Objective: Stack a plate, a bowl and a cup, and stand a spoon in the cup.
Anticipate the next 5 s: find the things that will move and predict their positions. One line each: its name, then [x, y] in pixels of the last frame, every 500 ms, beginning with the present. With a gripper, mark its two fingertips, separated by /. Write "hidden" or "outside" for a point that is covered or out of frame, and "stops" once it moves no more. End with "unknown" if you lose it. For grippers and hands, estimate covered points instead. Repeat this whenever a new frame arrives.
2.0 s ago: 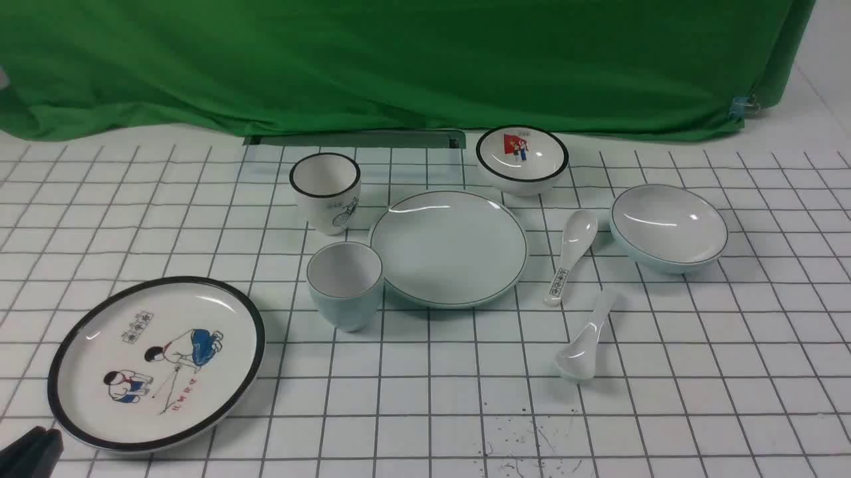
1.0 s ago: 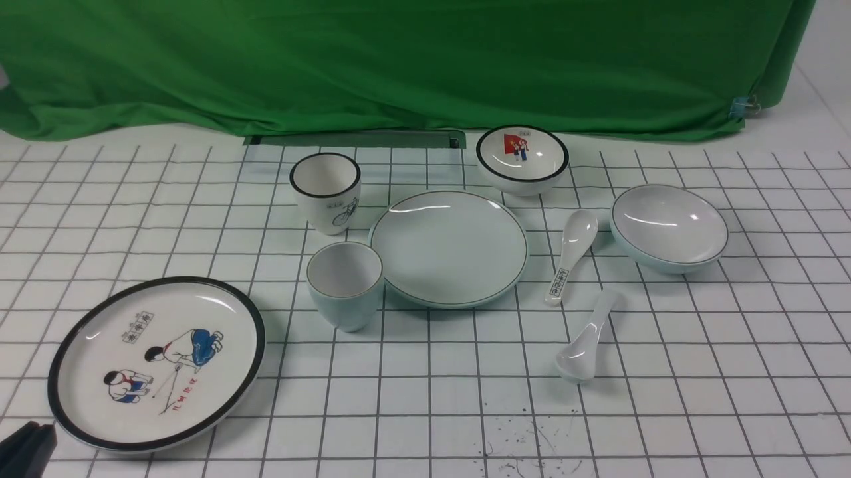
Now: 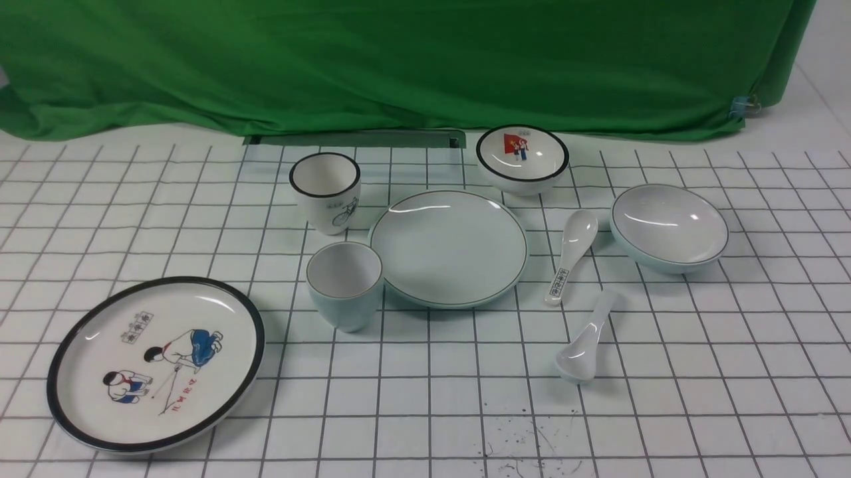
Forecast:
pale blue bowl: [669, 228] [669, 228] [669, 228] [668, 228] [618, 202] [507, 192] [448, 235] stops
pale blue cup: [344, 284] [344, 284] [344, 284] [344, 284] [344, 284] [344, 284] [344, 284] [344, 284] [351, 271] [399, 229] [454, 201]
robot's left gripper: outside outside [266, 307]/[267, 307] [274, 316]/[275, 317] [275, 316]/[276, 316] [280, 325]/[281, 326] [282, 320]/[283, 320] [293, 264]/[325, 270] [315, 276]/[340, 282] [385, 153]/[389, 154] [425, 203]/[428, 204]
robot's right gripper: outside outside [754, 285]/[770, 280] [700, 206]/[738, 203] [713, 204]/[720, 203] [492, 198]/[498, 196] [487, 211]/[500, 208] [517, 123]/[543, 112] [664, 154]/[693, 136] [682, 236]/[711, 217] [681, 235]/[711, 217]

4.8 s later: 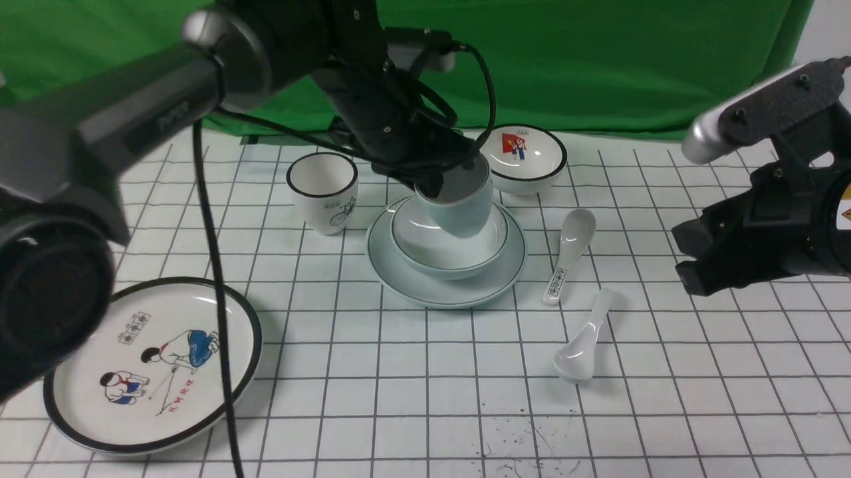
pale blue cup: [456, 194] [450, 213] stops
plain pale ceramic spoon: [585, 340] [585, 340] [585, 340] [592, 344] hidden hidden hidden hidden [436, 183] stops
robot's left gripper: [431, 182]/[435, 183] [419, 213]/[426, 215] [379, 102]/[428, 117] [233, 87]/[276, 104] [86, 334]/[121, 353] [96, 288]/[133, 304] [98, 283]/[135, 300] [87, 289]/[112, 300] [34, 294]/[34, 294] stops
robot's right gripper: [681, 235]/[711, 217] [669, 248]/[698, 231] [609, 304]/[665, 292] [575, 299]/[622, 300] [582, 293]/[596, 288] [426, 55]/[441, 48] [412, 144]/[427, 136] [429, 147]/[444, 137] [716, 54]/[717, 53] [749, 442]/[751, 441] [768, 468]/[769, 467]

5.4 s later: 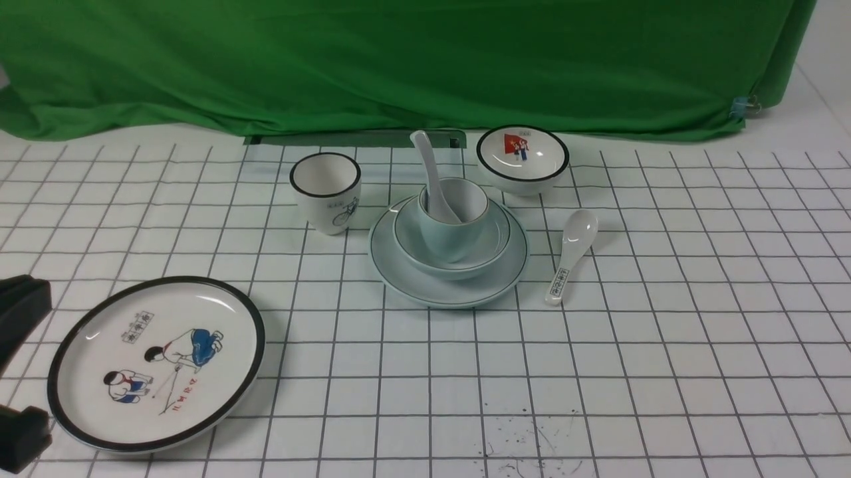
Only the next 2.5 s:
robot's left gripper: [34, 294]/[35, 294] [33, 293]/[34, 293] [35, 294]/[36, 294] [0, 394]/[2, 394] [30, 441]/[31, 441] [30, 441]/[31, 441]

